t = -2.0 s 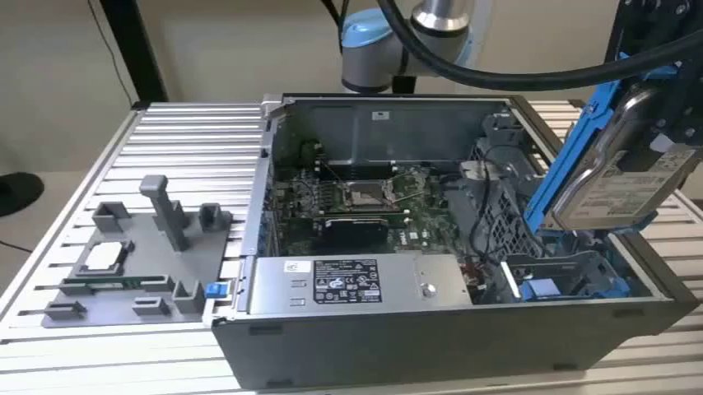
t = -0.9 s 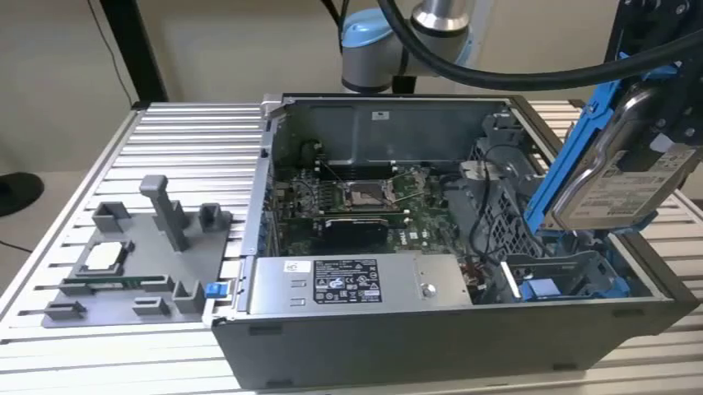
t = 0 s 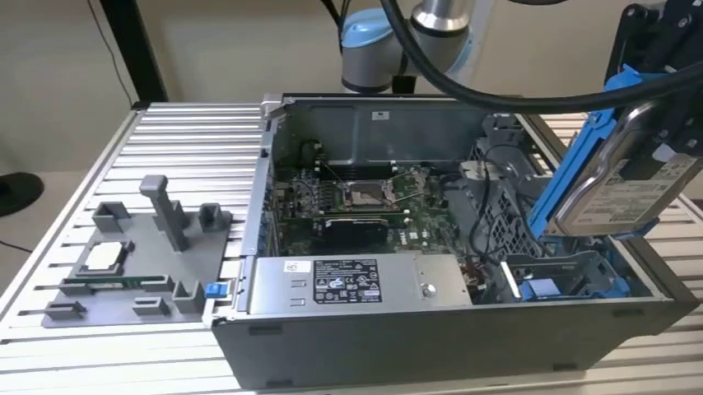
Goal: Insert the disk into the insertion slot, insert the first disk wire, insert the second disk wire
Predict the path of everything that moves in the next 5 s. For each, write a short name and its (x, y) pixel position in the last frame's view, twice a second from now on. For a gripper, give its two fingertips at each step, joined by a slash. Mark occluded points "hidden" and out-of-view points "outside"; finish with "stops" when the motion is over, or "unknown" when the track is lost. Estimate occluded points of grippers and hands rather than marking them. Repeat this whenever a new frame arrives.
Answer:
hard disk in blue caddy: (623, 165) (620, 174) (616, 183) (610, 191) (604, 199) (599, 206) (594, 213) (590, 218) (586, 224) (582, 230) (571, 247)
gripper: (619, 164)/(619, 164) (618, 173)/(618, 173) (613, 181)/(613, 181) (608, 189)/(608, 189) (602, 197)/(602, 197) (597, 205)/(597, 205) (592, 212)/(592, 212) (587, 218)/(587, 218) (583, 225)/(583, 225) (579, 231)/(579, 231) (575, 237)/(575, 237)

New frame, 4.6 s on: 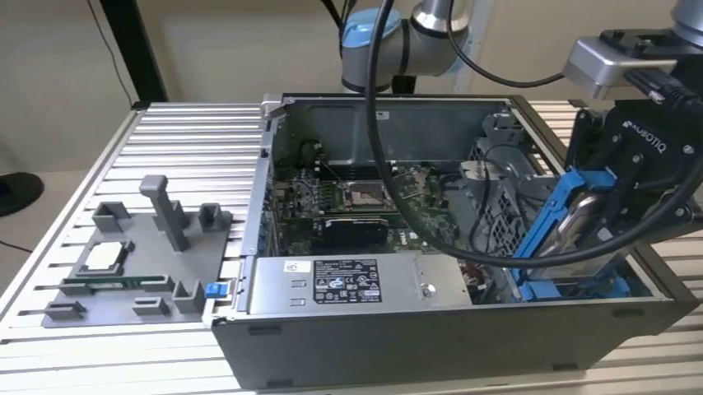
hard disk in blue caddy: (581, 232) (569, 250) (557, 269) (545, 288) stops
gripper: (578, 233)/(578, 233) (575, 238)/(575, 238) (561, 195)/(610, 264) (566, 186)/(617, 255) (560, 180)/(608, 248) (559, 180)/(608, 247) (560, 180)/(611, 245) (559, 177)/(611, 241) (557, 174)/(608, 237) (555, 174)/(605, 235) (572, 212)/(572, 212)

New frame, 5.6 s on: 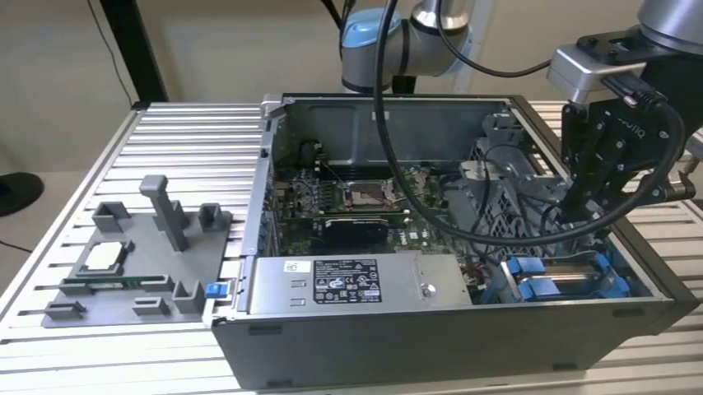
gripper: (573, 212)/(573, 212) (574, 212)/(574, 212) (575, 214)/(575, 214) (584, 227)/(584, 227) (584, 230)/(584, 230) (584, 232)/(584, 232) stops

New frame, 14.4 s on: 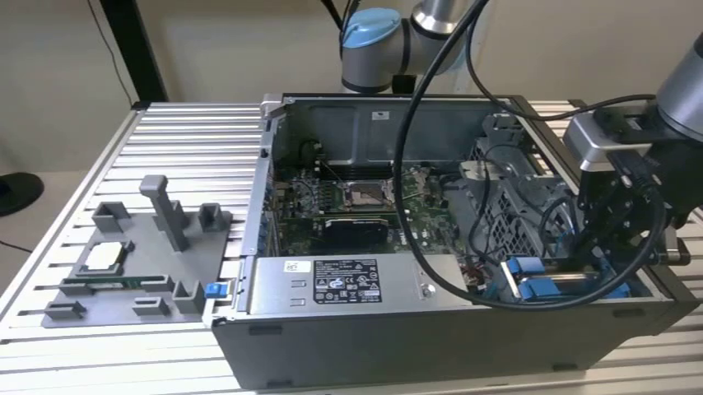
gripper: (582, 255)/(582, 255) (582, 255)/(582, 255) (582, 255)/(582, 255) (579, 256)/(579, 256) (577, 258)/(577, 258) (577, 258)/(577, 258) (578, 258)/(578, 258) (579, 258)/(579, 258) (579, 258)/(579, 258) (584, 252)/(584, 252) (594, 239)/(594, 239)

